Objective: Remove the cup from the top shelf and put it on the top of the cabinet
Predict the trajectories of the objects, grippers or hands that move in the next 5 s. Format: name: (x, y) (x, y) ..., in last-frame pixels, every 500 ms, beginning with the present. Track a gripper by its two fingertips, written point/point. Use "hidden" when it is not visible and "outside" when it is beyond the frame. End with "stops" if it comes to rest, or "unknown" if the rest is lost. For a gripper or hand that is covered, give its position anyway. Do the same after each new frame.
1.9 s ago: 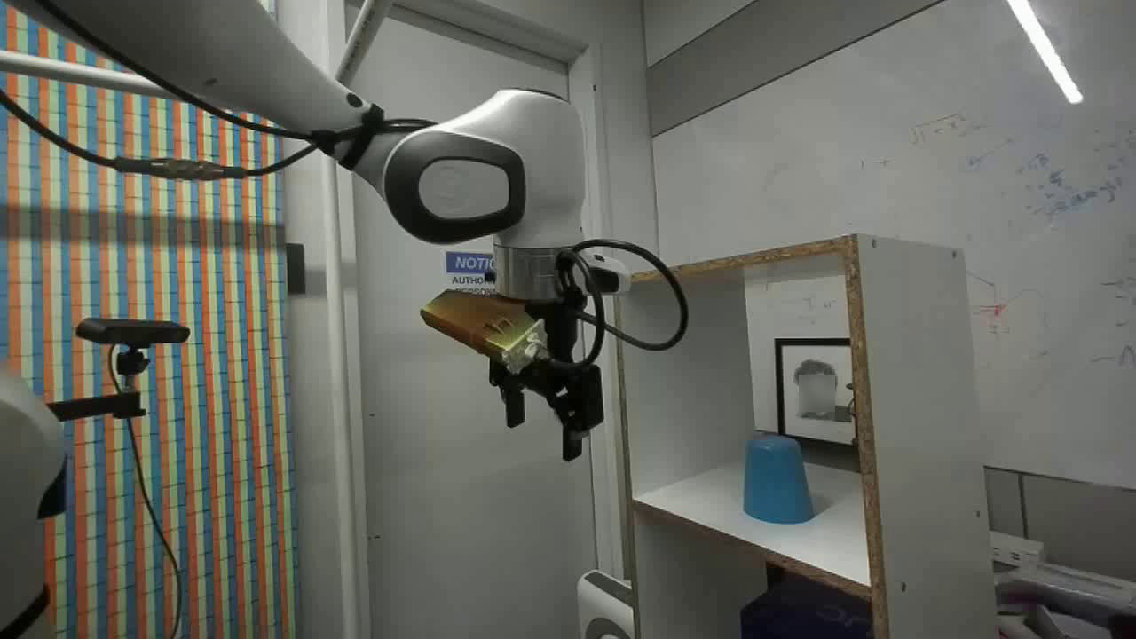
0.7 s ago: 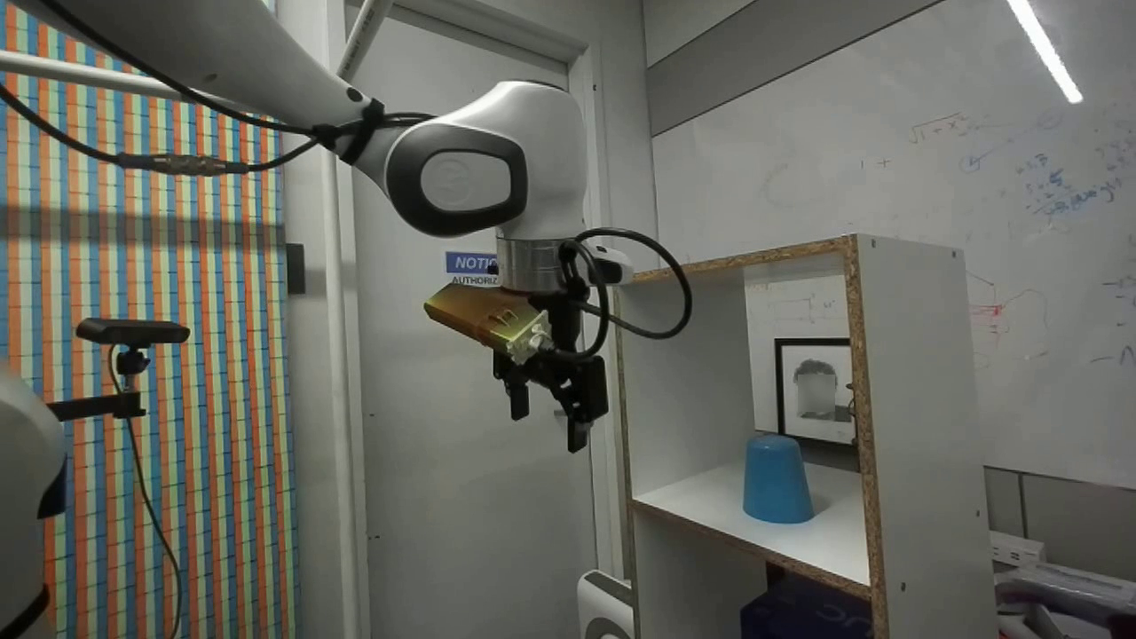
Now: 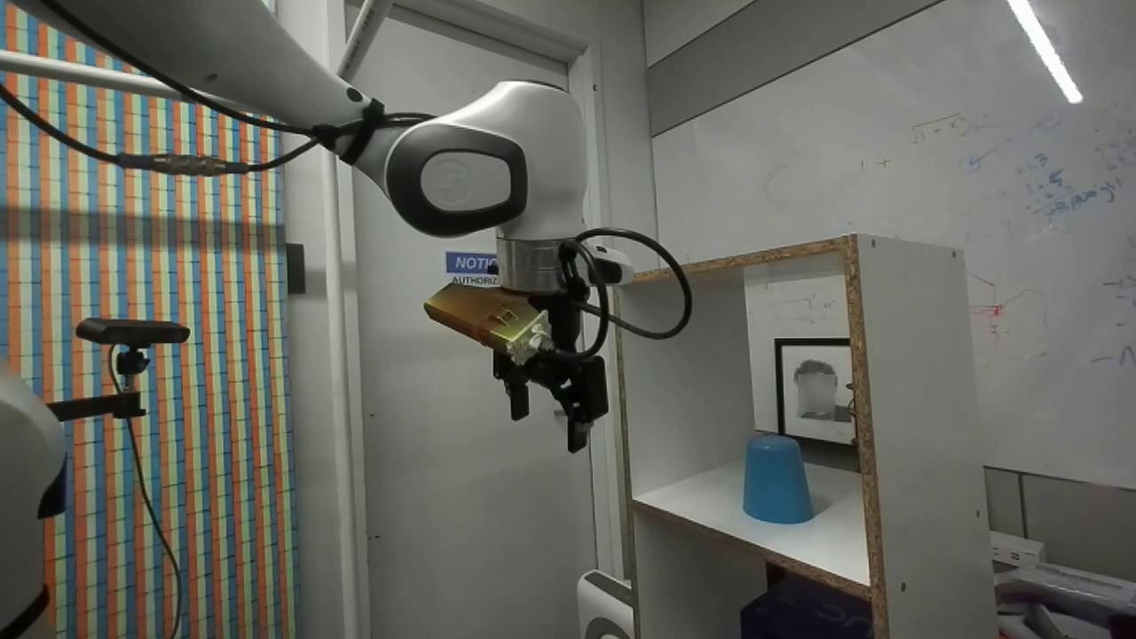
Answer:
gripper: (577, 448)/(523, 420) (577, 448)/(523, 420) (577, 448)/(523, 420) (597, 450)/(541, 426) (711, 477)/(641, 457) (827, 490)/(746, 473) (811, 453)/(742, 435) (816, 462)/(748, 440) (816, 474)/(749, 450) (811, 472)/(752, 452) (803, 472)/(756, 457)

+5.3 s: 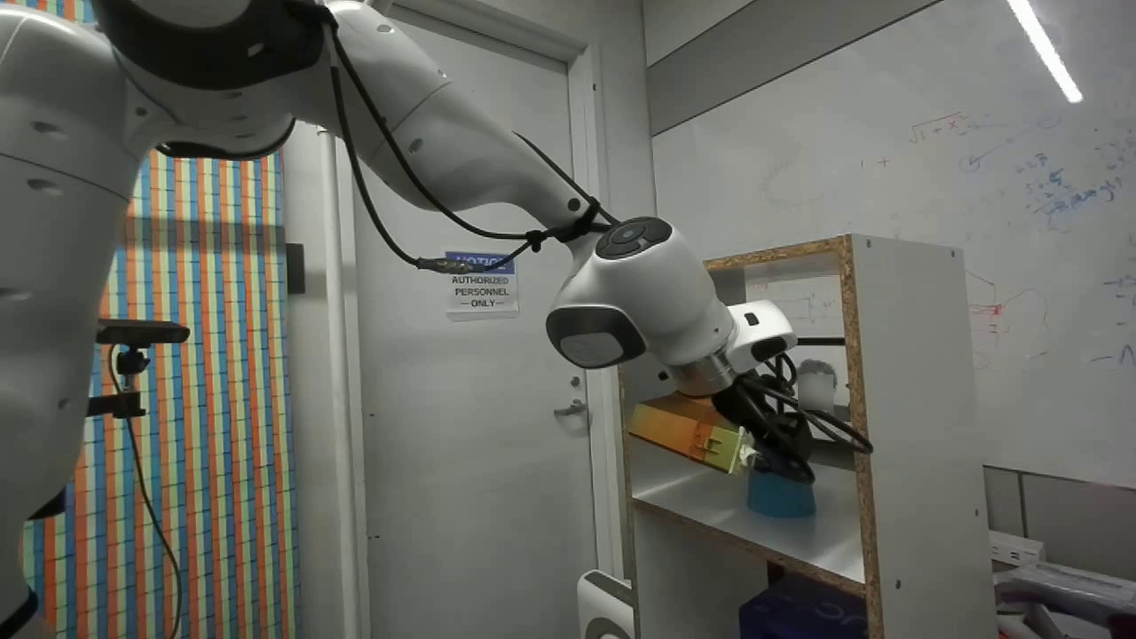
blue plastic cup: (779, 474) (709, 477) (665, 490) (647, 438) (645, 303) (687, 196) (754, 126) (796, 173) (798, 186) (797, 196) (799, 206)
gripper: (795, 473)/(749, 457) (721, 474)/(678, 454) (672, 491)/(632, 468) (661, 445)/(621, 428) (641, 293)/(603, 291) (700, 134)/(654, 147) (768, 106)/(717, 115) (811, 161)/(763, 158) (824, 179)/(778, 174) (823, 184)/(777, 178) (815, 197)/(770, 191)

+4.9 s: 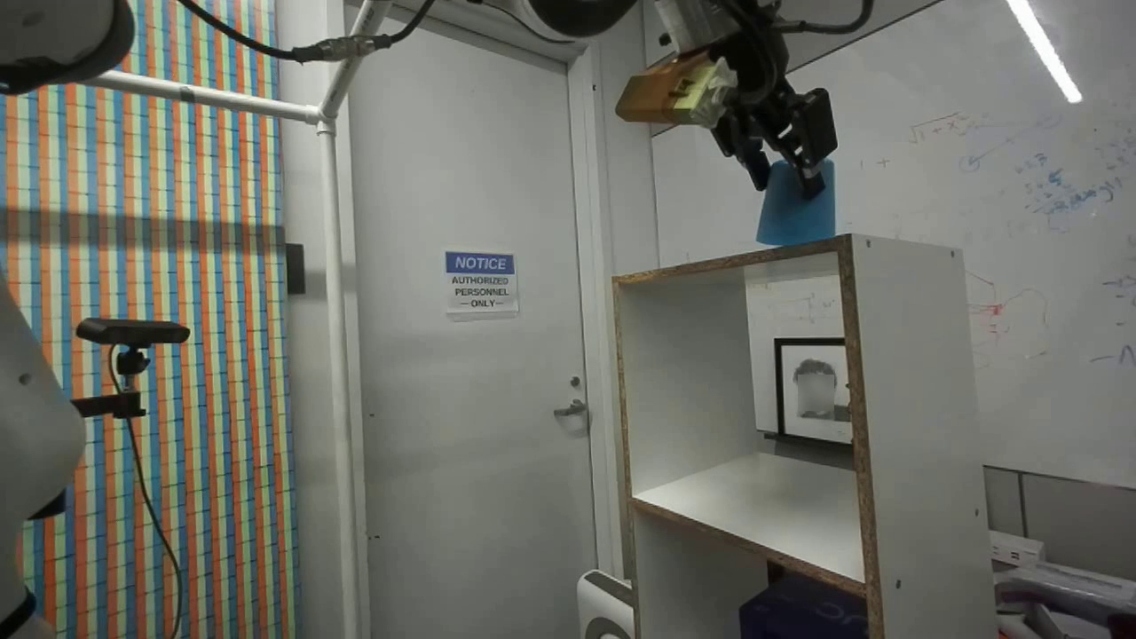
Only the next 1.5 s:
gripper: (816, 196)/(771, 189) (823, 222)/(767, 212) (812, 225)/(754, 214) (706, 228)/(656, 220)

